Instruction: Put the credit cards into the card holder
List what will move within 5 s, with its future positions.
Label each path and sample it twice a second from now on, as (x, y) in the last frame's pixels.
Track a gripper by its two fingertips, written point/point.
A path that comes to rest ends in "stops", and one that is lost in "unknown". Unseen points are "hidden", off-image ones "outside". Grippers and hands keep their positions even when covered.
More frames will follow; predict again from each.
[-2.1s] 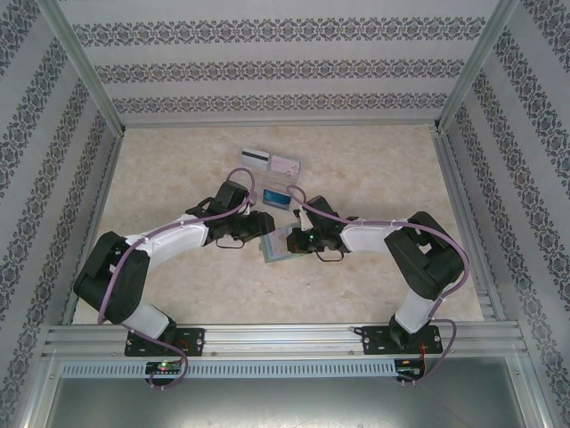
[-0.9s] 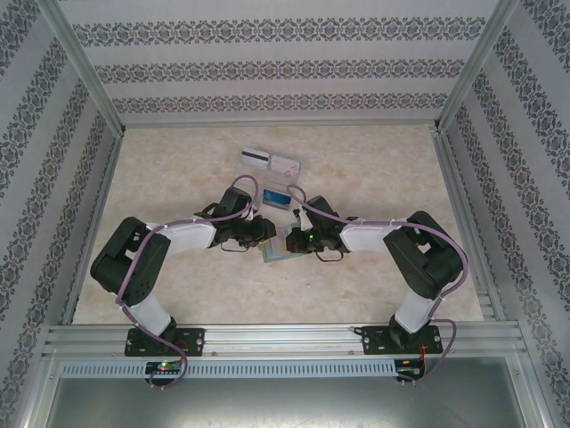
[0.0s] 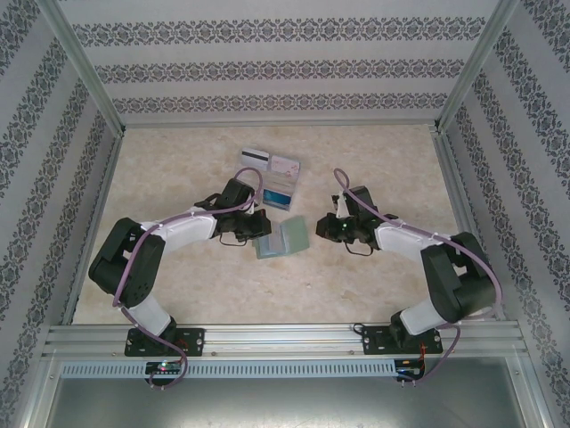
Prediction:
robot's left gripper: (270, 231)/(270, 231) (273, 225)/(275, 225) (283, 225)/(289, 224) (280, 220)/(294, 217) (229, 193)/(243, 186) (226, 182)/(238, 175) (231, 185)/(242, 179) stops
robot's right gripper: (316, 231)/(318, 231) (299, 243)/(301, 243) (293, 243)/(294, 243) (318, 229)/(324, 230) (302, 174)/(318, 172) (286, 164)/(303, 157) (282, 165)/(299, 157) (284, 170)/(300, 160) (285, 168)/(300, 160) (286, 165)/(300, 158) (287, 162)/(297, 157)

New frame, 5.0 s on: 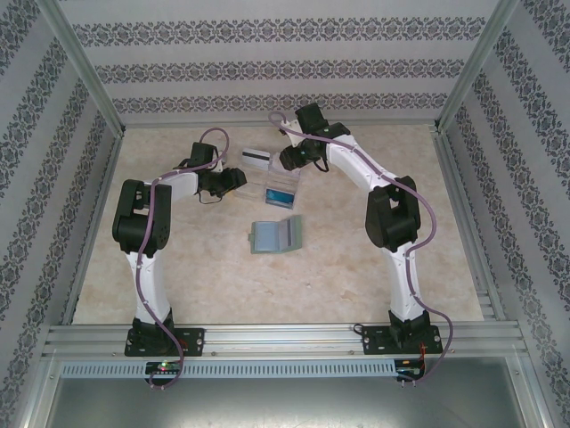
pink floral card: (286, 165) (286, 164) (286, 163) (286, 162) (286, 161) (286, 158) (286, 155) (286, 170) (286, 206) (285, 233) (281, 233)
robot's left gripper: (235, 188)/(245, 183) (236, 188)/(246, 183) (236, 188)/(246, 183) (236, 188)/(246, 183) (236, 188)/(246, 183) (237, 189)/(247, 184) (237, 190)/(247, 185) (234, 191)/(245, 186) (241, 225)/(253, 222) (250, 242)/(260, 239) (254, 240)/(262, 238)
robot's right gripper: (287, 162)/(297, 157) (288, 160)/(298, 156) (289, 158)/(295, 155) (291, 156)/(293, 155) (292, 156)/(292, 156) (292, 152)/(292, 152) (292, 151)/(293, 150) (294, 157)/(295, 157) (287, 233)/(288, 233) (292, 234)/(292, 234) (289, 229)/(289, 229)

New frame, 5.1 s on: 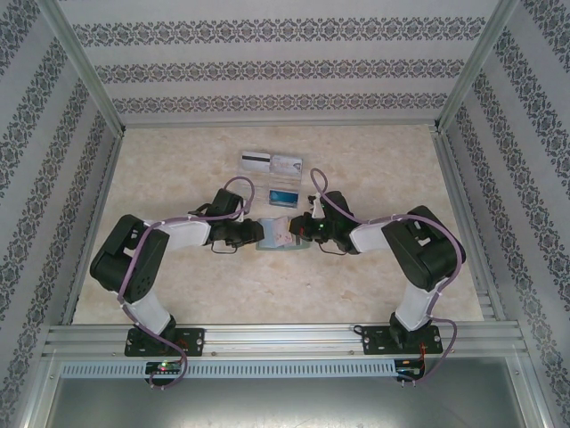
green card holder: (282, 234) (285, 232) (287, 233) (289, 233) (291, 235) (292, 236) (292, 235) (297, 230) (299, 229) (298, 232) (297, 235)
clear acrylic card stand: (270, 179) (270, 179) (270, 179) (270, 179) (270, 179) (270, 179) (270, 179) (270, 179) (262, 178) (257, 177) (257, 177)
pink floral card: (281, 232) (276, 232) (276, 233) (277, 233) (279, 235) (281, 236) (281, 236) (288, 234) (299, 235) (303, 238) (303, 242)
blue card: (283, 197) (283, 197) (283, 197) (283, 197) (283, 197) (283, 197) (283, 197) (283, 197) (274, 196) (267, 195) (267, 195)
robot's left gripper: (256, 239)/(263, 237) (259, 239)/(265, 238) (262, 241)/(267, 239) (264, 244)/(264, 244) (265, 246)/(266, 246) (261, 227)/(262, 227) (264, 222)/(266, 222) (265, 226)/(268, 226) (285, 256)/(288, 256) (285, 254)/(288, 254) (259, 227)/(265, 227)
robot's right gripper: (288, 228)/(288, 228) (281, 229)/(282, 229) (283, 228)/(283, 228) (285, 229)/(285, 230) (283, 231)/(291, 234) (302, 224)/(311, 226) (313, 255)/(315, 255) (310, 248)/(313, 248) (313, 232)/(316, 233) (323, 227)/(326, 228) (326, 229)/(329, 230)

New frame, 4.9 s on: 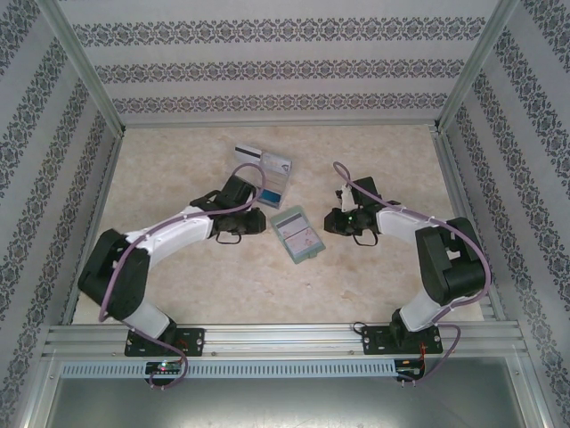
green card holder: (297, 235) (297, 235) (304, 239) (309, 243) stops
clear acrylic card stand: (257, 177) (257, 177) (257, 177) (257, 177) (257, 177) (257, 177) (264, 179) (284, 184) (289, 185) stops
pink floral card: (303, 242) (303, 242) (309, 245) (318, 246) stops
white card with black stripe: (248, 155) (248, 155) (248, 155) (248, 155) (248, 155) (248, 155) (254, 158) (270, 166) stops
blue card: (267, 195) (267, 195) (267, 195) (267, 195) (267, 195) (267, 195) (275, 198) (298, 202) (303, 202) stops
white illustrated card: (277, 164) (277, 164) (277, 164) (277, 164) (277, 164) (277, 164) (284, 166) (302, 169) stops
robot's left gripper: (257, 225)/(262, 225) (266, 217)/(275, 217) (275, 223)/(281, 223) (275, 249)/(281, 248) (217, 183)/(226, 179) (214, 171)/(222, 166) (226, 174)/(232, 170) (245, 189)/(251, 185) (241, 181)/(249, 177) (245, 189)/(255, 186) (249, 185)/(259, 182)
robot's right gripper: (325, 227)/(328, 227) (327, 232)/(330, 232) (327, 232)/(330, 233) (324, 225)/(327, 225) (318, 206)/(322, 207) (315, 206)/(319, 207) (313, 206)/(317, 207) (311, 178)/(319, 179) (308, 156)/(321, 150) (305, 168)/(318, 157) (303, 172)/(316, 160)

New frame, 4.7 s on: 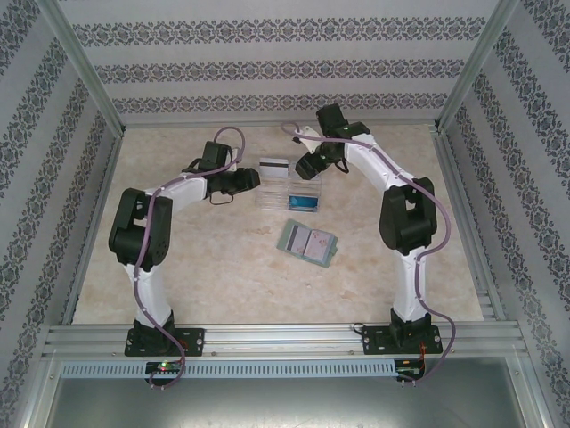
clear acrylic card stand: (289, 185) (289, 184) (289, 183) (289, 177) stops
white card with black stripe: (273, 168) (274, 167) (275, 165) (278, 158) (280, 153) stops
robot's right gripper: (302, 172)/(315, 160) (304, 171)/(317, 160) (305, 165)/(316, 156) (307, 164)/(314, 158) (310, 160)/(314, 157) (313, 160)/(317, 157) (310, 161)/(318, 155) (307, 161)/(323, 151) stops

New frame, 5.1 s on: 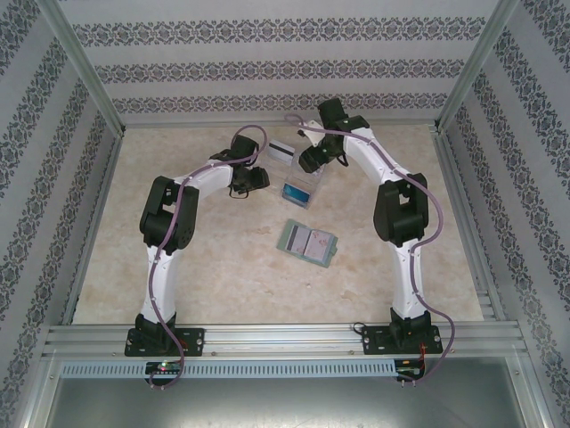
robot's left gripper: (251, 188)/(264, 185) (251, 188)/(264, 185) (252, 188)/(264, 185) (252, 188)/(264, 185) (252, 188)/(264, 185) (256, 193)/(268, 190) (267, 187)/(279, 183) stops
robot's right gripper: (306, 165)/(321, 154) (307, 165)/(323, 154) (309, 161)/(323, 151) (310, 154)/(321, 147) (307, 161)/(319, 155) (303, 172)/(315, 169) (303, 170)/(316, 167) (300, 175)/(314, 171) (301, 175)/(316, 171) stops

